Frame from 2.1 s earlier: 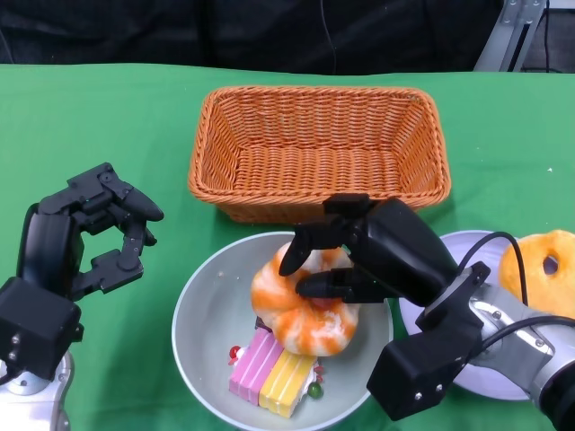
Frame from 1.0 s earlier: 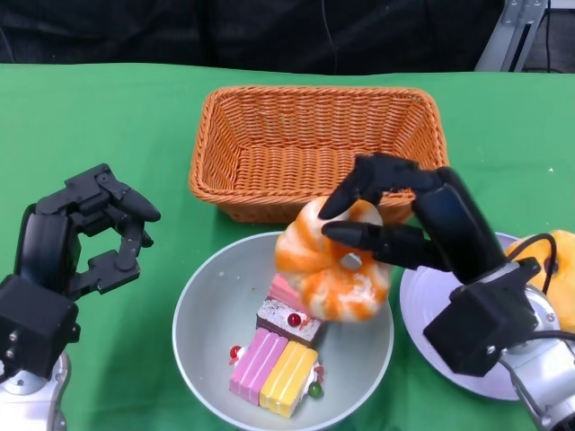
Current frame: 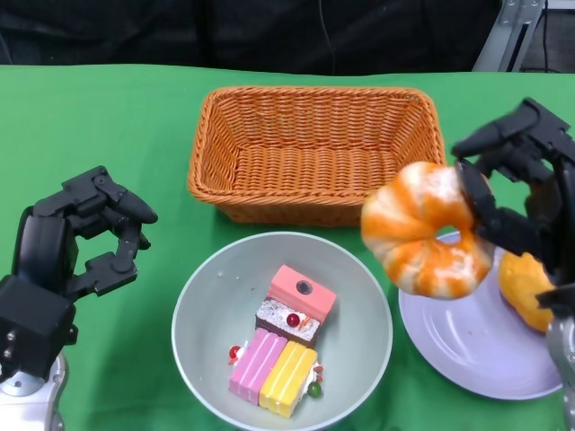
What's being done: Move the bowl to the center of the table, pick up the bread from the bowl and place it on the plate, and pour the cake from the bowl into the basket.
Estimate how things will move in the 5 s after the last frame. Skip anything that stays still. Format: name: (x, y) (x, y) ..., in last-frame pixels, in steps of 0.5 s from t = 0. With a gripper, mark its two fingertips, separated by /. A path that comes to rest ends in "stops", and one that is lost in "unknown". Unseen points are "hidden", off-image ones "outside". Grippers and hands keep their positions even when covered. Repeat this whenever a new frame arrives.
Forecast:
orange and white ring bread: (428, 231) (459, 276) (482, 313) (492, 325) (492, 321) (494, 305) stops
left gripper: (135, 220)/(156, 219) (132, 221)/(153, 220) (130, 222)/(151, 220) (130, 223)/(152, 221) (131, 223)/(153, 222) (134, 224)/(155, 223) (136, 224)/(157, 224) (145, 233)/(165, 233) (153, 248)/(172, 247) (160, 268)/(181, 262) (156, 316)/(191, 290)
right gripper: (459, 162)/(453, 151) (476, 207)/(474, 197) (485, 248)/(486, 238) (483, 270)/(480, 254) (484, 273)/(473, 251) (475, 277)/(473, 213) (466, 258)/(479, 183) (448, 246)/(447, 217) (425, 243)/(420, 237) (413, 242)/(408, 237) (416, 233)/(411, 226)

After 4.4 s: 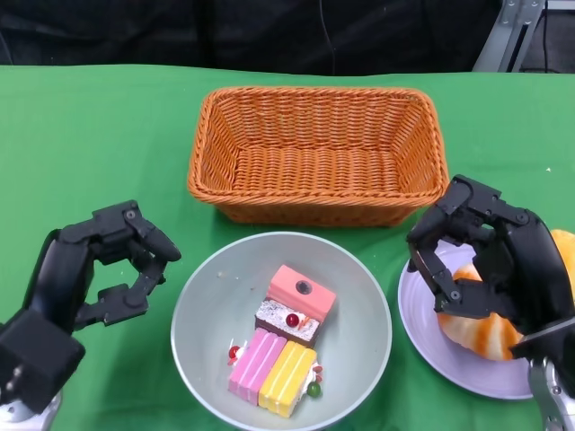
pale blue bowl: (282, 333) (282, 333) (282, 333) (282, 333) (282, 333) (277, 333) (272, 331) (275, 327) (282, 324) (286, 322) (288, 320)
magenta striped cake: (256, 365) (256, 365) (256, 365) (256, 365) (256, 365) (254, 365) (254, 364) (258, 359) (263, 355) stops
yellow striped cake: (289, 379) (289, 379) (289, 379) (289, 379) (289, 379) (288, 378) (287, 376) (291, 371) (297, 366) (301, 363) (302, 362)
chocolate cake with cherry: (288, 322) (288, 322) (288, 322) (288, 322) (288, 322) (286, 322) (285, 321) (287, 316) (291, 312) stops
salmon pink cake: (302, 294) (302, 294) (302, 294) (302, 294) (302, 294) (299, 293) (298, 291) (299, 285) (301, 280) stops
left gripper: (161, 259)/(179, 257) (157, 306)/(189, 284) (153, 354)/(200, 311) (155, 374)/(198, 344) (171, 376)/(206, 362) (182, 380)/(217, 368) (187, 382)/(223, 372) (195, 383)/(234, 374) (204, 383)/(243, 377) (209, 385)/(239, 383) (211, 386)/(231, 391)
right gripper: (412, 243)/(408, 239) (415, 235)/(410, 228) (418, 226)/(412, 218) (420, 219)/(414, 210) (418, 218)/(413, 209) (414, 220)/(408, 211) (410, 224)/(404, 215) (407, 227)/(401, 219) (406, 228)/(400, 219) stops

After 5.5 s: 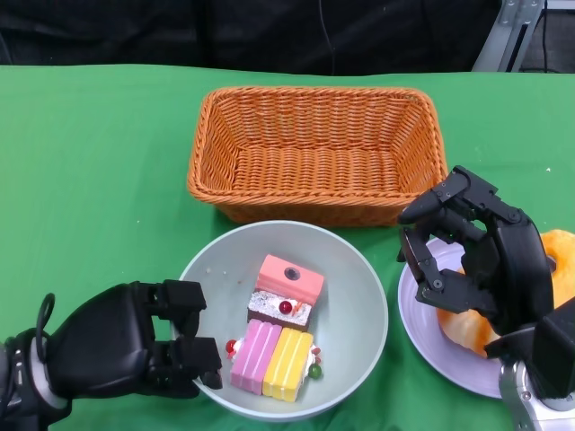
pale blue bowl: (279, 321) (283, 311) (277, 269) (265, 233) (263, 209) (266, 189) (276, 170) (298, 158) (326, 150) (344, 136) (348, 115)
magenta striped cake: (254, 356) (258, 348) (262, 313) (254, 282) (251, 259) (251, 239) (259, 222) (279, 209) (305, 197) (323, 183) (331, 164)
yellow striped cake: (290, 365) (296, 356) (303, 315) (296, 280) (293, 257) (294, 238) (302, 220) (323, 208) (347, 197) (363, 181) (369, 160)
chocolate cake with cherry: (279, 311) (283, 302) (282, 262) (270, 231) (264, 209) (264, 190) (274, 172) (295, 161) (318, 154) (333, 142) (335, 122)
salmon pink cake: (290, 280) (292, 269) (287, 229) (272, 196) (265, 174) (265, 155) (276, 136) (298, 125) (321, 121) (335, 112) (336, 94)
left gripper: (200, 389)/(218, 386) (205, 385)/(224, 379) (208, 361)/(222, 352) (204, 331)/(220, 321) (205, 306)/(223, 297) (207, 284)/(227, 274) (215, 264)/(235, 254) (235, 249)/(255, 238) (265, 233)/(287, 214) (287, 217)/(310, 192) (299, 198)/(321, 169)
right gripper: (403, 231)/(398, 221) (402, 234)/(397, 224) (401, 236)/(396, 227) (399, 240)/(394, 231) (387, 252)/(379, 244) (370, 270)/(361, 264) (351, 295)/(345, 290) (332, 318)/(327, 313) (318, 339)/(313, 334) (310, 353)/(304, 347) (309, 357)/(303, 350)

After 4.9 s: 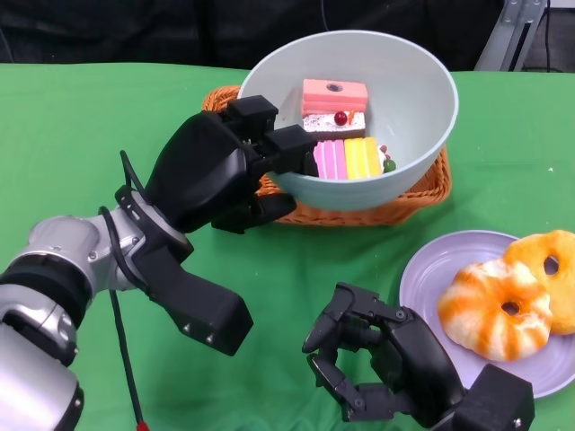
pale blue bowl: (347, 120) (354, 92) (379, 82) (397, 71) (404, 62) (398, 63) (376, 73) (366, 69) (377, 63) (385, 54) (392, 57)
magenta striped cake: (329, 169) (341, 145) (368, 134) (388, 121) (398, 107) (399, 104) (391, 111) (380, 108) (387, 100) (392, 92) (389, 97)
yellow striped cake: (367, 165) (380, 137) (405, 126) (420, 119) hidden hidden hidden hidden hidden hidden hidden
chocolate cake with cherry: (333, 127) (344, 102) (370, 96) (390, 88) (396, 82) hidden hidden hidden hidden hidden hidden
salmon pink cake: (334, 98) (341, 77) (364, 72) (381, 67) (385, 63) hidden hidden hidden hidden hidden hidden
left gripper: (296, 203)/(318, 176) (314, 179)/(331, 142) (340, 168)/(355, 126) (366, 155)/(378, 107) (385, 139)/(389, 84) (386, 122)/(376, 67) (375, 108)/(355, 58) (356, 84)/(328, 51) (358, 68)/(330, 43) (362, 50)/(332, 29) (362, 44)/(333, 35)
right gripper: (309, 356)/(304, 350) (308, 357)/(303, 350) (306, 362)/(301, 356) (304, 366)/(299, 360) (304, 367)/(298, 361) (305, 368)/(297, 362) (305, 370)/(297, 364) (306, 374)/(299, 368) (305, 373)/(299, 366) (305, 376)/(299, 368) (306, 380)/(300, 372)

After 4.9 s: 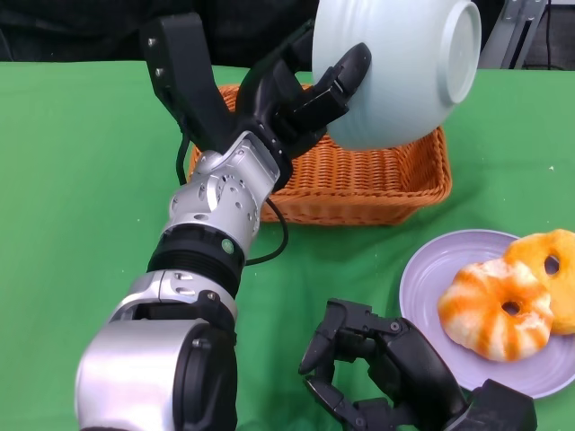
pale blue bowl: (394, 56) (384, 60) (358, 55) (345, 64) (341, 67) (359, 48) (357, 38) (334, 42) (312, 46) (259, 68) (199, 95)
magenta striped cake: (395, 94) (364, 108) (254, 154) (254, 154) (254, 154) (254, 154) (254, 154) (254, 154) (254, 154) hidden hidden
left gripper: (366, 46)/(336, 32) (348, 37)/(322, 44) (330, 20)/(304, 48) (322, 17)/(297, 52) (322, 16)/(296, 51) (350, 19)/(316, 25) (350, 43)/(318, 21) (321, 81)/(301, 42) (292, 119)/(285, 63) (246, 161)/(248, 117) (195, 204)/(207, 179)
right gripper: (306, 380)/(300, 372) (306, 382)/(300, 374) (307, 383)/(302, 375) (307, 383)/(302, 375) (308, 383)/(302, 376) (309, 385)/(303, 378) (313, 379)/(307, 372) (320, 368)/(314, 361) (327, 356)/(321, 350) (339, 333)/(333, 327) (352, 306)/(345, 301)

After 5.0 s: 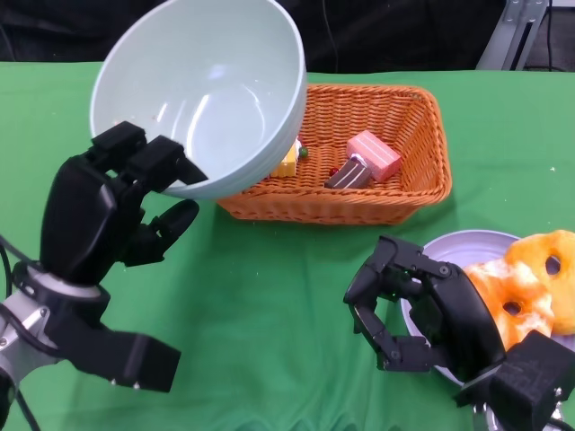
pale blue bowl: (199, 95) (217, 154) (222, 211) (226, 261) (230, 311) (227, 304) (238, 308) (254, 302) (256, 297) stops
left gripper: (195, 204)/(207, 179) (198, 267)/(216, 258) (192, 319)/(210, 313) (185, 358)/(203, 353) (178, 397)/(195, 393) (189, 395)/(203, 393) (194, 409)/(227, 392) (201, 429)/(267, 352) (181, 412)/(263, 302) (189, 319)/(245, 291) (196, 244)/(231, 282)
right gripper: (352, 306)/(345, 301) (367, 283)/(359, 277) (369, 270)/(362, 264) (372, 264)/(365, 258) (375, 258)/(367, 252) (369, 264)/(362, 258) (365, 266)/(358, 261) (363, 268)/(356, 262) (361, 270)/(356, 264) stops

